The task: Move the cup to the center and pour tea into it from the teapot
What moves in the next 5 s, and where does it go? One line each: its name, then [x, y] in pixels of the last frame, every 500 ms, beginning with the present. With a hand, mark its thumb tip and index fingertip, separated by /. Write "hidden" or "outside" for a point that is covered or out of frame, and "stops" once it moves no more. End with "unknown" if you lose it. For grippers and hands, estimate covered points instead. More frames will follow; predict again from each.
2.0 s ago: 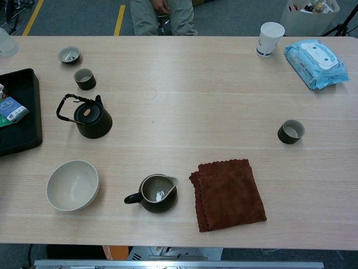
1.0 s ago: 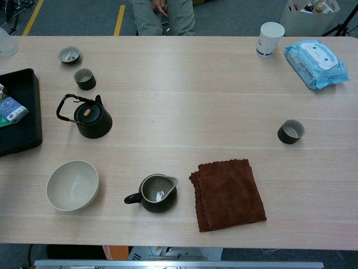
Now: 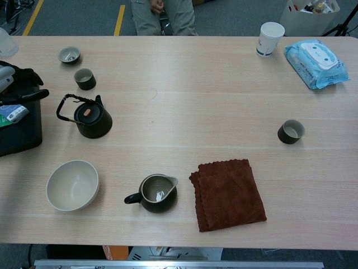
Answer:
black teapot with swing handle: [91, 118] [92, 118] [95, 121] [105, 128] [109, 130] [109, 130] [109, 130] [109, 130] [109, 128] stops
left robot hand: [48, 92]/[42, 83] [62, 100]/[53, 92] [78, 105]/[69, 98] [88, 113]/[85, 101] [67, 132]/[86, 91] [70, 130]/[88, 90] [70, 120]/[86, 82] [73, 132]/[92, 93] [80, 124]/[98, 86] [78, 113]/[93, 74] [76, 109]/[90, 66]

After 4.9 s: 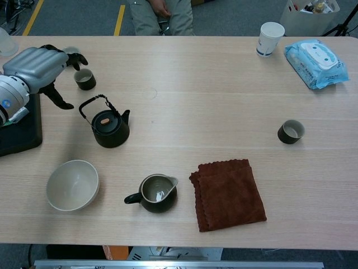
black teapot with swing handle: [109, 126] [109, 126] [109, 126] [101, 125] [98, 125] [95, 122] stops
left robot hand: [73, 107]/[87, 64] [89, 119]/[105, 77] [92, 117]/[105, 76] [82, 111]/[98, 72] [82, 105]/[97, 66] [84, 100]/[101, 62] [89, 101]/[107, 62] [86, 105]/[101, 66] [102, 82]/[91, 73] [101, 85]/[89, 85] [103, 88]/[92, 88]

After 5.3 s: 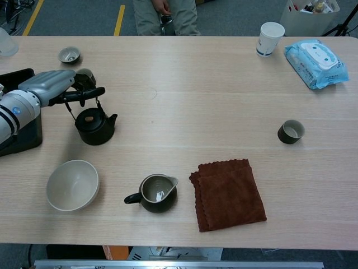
black teapot with swing handle: [95, 123] [95, 127] [95, 127] [95, 127] [95, 127] [95, 123] [94, 117] stops
left robot hand: [103, 90]/[93, 90] [96, 117]/[91, 108] [73, 139]/[91, 94] [74, 139]/[92, 96] [78, 140]/[98, 96] [82, 136]/[100, 94] [71, 129]/[88, 88] [67, 132]/[81, 99] [72, 138]/[83, 111] [75, 143]/[88, 116] [77, 148]/[89, 120]

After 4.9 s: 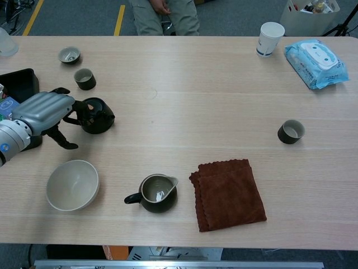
black teapot with swing handle: [93, 116] [93, 116] [92, 117] [91, 118] [90, 120] [91, 120] [91, 121] [88, 123] [77, 114] [62, 96] [57, 90]
left robot hand: [77, 147]/[89, 120] [76, 151]/[89, 123] [72, 156]/[83, 130] [73, 158]/[83, 134] [77, 159]/[83, 139] [82, 155]/[82, 140] [87, 143]/[83, 130] [94, 126]/[86, 114] [93, 103]/[73, 98] [82, 79]/[56, 68] [68, 71]/[50, 62]

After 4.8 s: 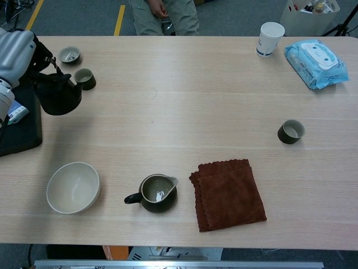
black teapot with swing handle: [58, 91] [57, 88] [55, 92] [56, 96] [55, 96] [50, 99] [47, 99] [42, 99] [35, 98] [33, 95] [31, 95]
small dark teacup: [291, 132] [291, 132] [291, 132] [291, 132] [291, 132] [291, 132] [291, 132] [291, 132] [286, 130] [250, 119] [198, 118]
left robot hand: [70, 76]/[51, 63] [64, 61]/[47, 59] [65, 64]/[48, 62] [67, 68]/[51, 66] [66, 68]/[49, 65] [60, 69]/[43, 67] [56, 69]/[39, 67] [50, 69]/[32, 67] [42, 68]/[24, 65] [40, 65]/[21, 62] [40, 66]/[21, 61]
right robot hand: outside outside outside outside [357, 122]/[343, 80] [338, 137]/[314, 101] [323, 142]/[301, 110] [307, 141]/[287, 115] [296, 137]/[281, 116] [261, 126]/[247, 106] [208, 125]/[194, 105]

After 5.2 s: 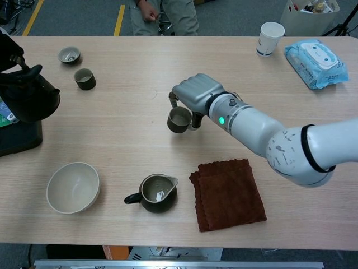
black teapot with swing handle: [30, 95] [23, 96] [21, 97] [23, 97] [30, 97] [62, 97] [83, 99] [97, 103] [113, 108] [122, 109] [128, 109]
small dark teacup: [180, 120] [166, 122] [156, 128] stops
left robot hand: [40, 67]/[21, 62] [36, 70]/[18, 64] [35, 71]/[16, 65] [37, 72]/[18, 66] [45, 74]/[28, 68] [79, 81]/[63, 76] [101, 85]/[89, 80] [115, 90]/[105, 84] [133, 97]/[125, 91] [143, 99]/[136, 93] [149, 101]/[143, 95]
right robot hand: [190, 127]/[175, 107] [175, 126]/[162, 110] [165, 131]/[151, 116] [168, 128]/[151, 108] [190, 113]/[167, 82] [267, 82]/[242, 43] [323, 94]/[299, 48] [352, 109]/[332, 59] [357, 112]/[341, 64] [357, 113]/[347, 65] [357, 113]/[350, 64]

